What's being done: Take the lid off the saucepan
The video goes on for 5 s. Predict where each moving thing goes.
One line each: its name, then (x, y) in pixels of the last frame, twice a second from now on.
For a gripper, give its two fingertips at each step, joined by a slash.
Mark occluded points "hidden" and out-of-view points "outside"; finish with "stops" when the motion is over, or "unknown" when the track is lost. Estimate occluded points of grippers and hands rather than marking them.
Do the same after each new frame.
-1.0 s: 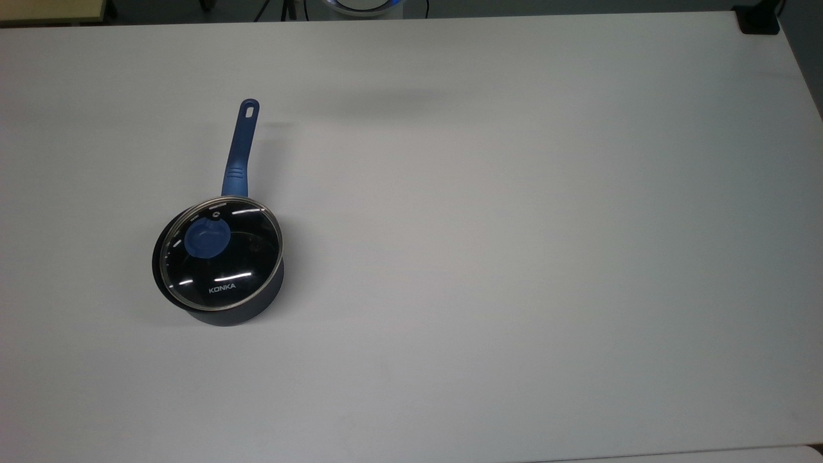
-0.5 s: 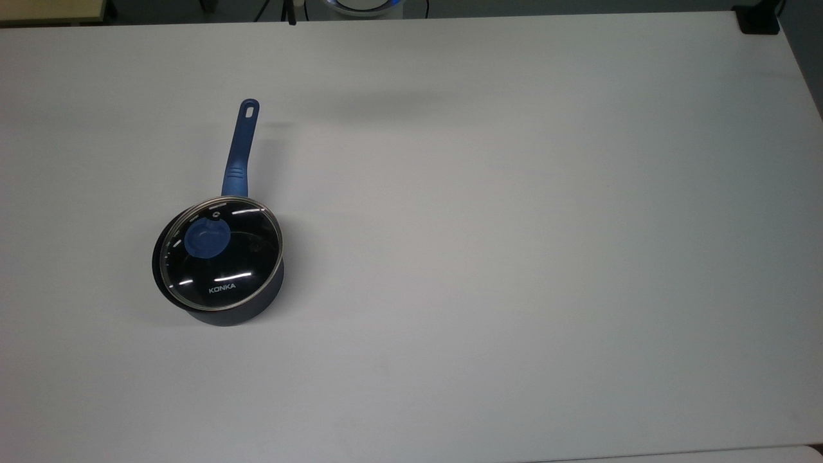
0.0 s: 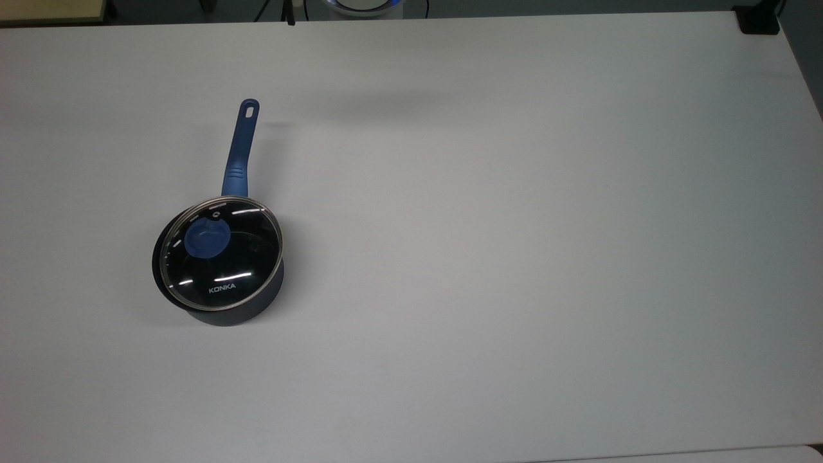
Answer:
glass lid with blue knob: (220, 252) (220, 252) (220, 252) (220, 252) (210, 252) (232, 188) (327, 95) (331, 116) (334, 134) stops
gripper: (214, 11)/(288, 20) (216, 74)/(288, 84) (201, 175)/(263, 192) (190, 227)/(245, 248) (197, 247)/(231, 262) (210, 192)/(244, 203) (319, 88)/(353, 90) (322, 121)/(351, 124) (313, 123)/(363, 129) (307, 89)/(366, 99) (207, 33)/(273, 47)

